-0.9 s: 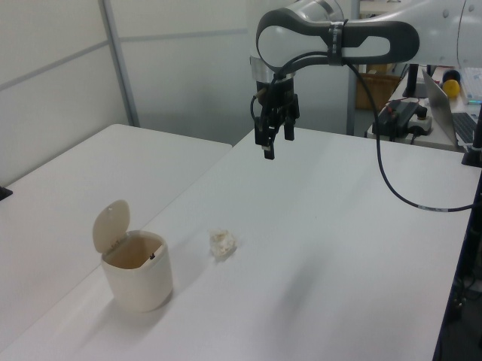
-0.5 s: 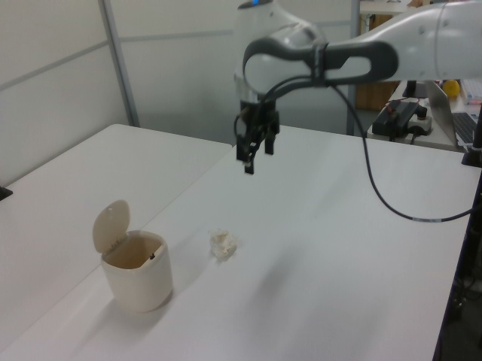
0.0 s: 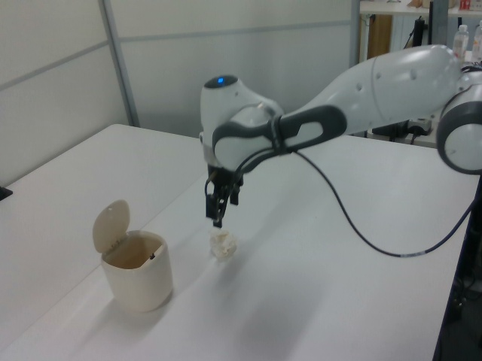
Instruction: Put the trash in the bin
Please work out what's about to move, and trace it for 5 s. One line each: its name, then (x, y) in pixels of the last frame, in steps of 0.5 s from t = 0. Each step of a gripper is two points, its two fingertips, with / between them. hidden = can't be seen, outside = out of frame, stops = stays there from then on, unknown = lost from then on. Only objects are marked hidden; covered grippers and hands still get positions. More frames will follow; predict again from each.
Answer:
crumpled white paper ball: (223, 244) (223, 244) (220, 245) (216, 245) (206, 229) (181, 221) (139, 251) hidden hidden hidden hidden
gripper: (233, 207)/(218, 228) (220, 233)/(210, 247) (216, 237)/(215, 238) (213, 231)/(213, 231) (207, 218)/(207, 218) (178, 197)/(177, 197) (128, 210)/(127, 210) (143, 218)/(130, 231) (211, 195)/(190, 215) (267, 156)/(247, 175) (277, 144)/(257, 164)

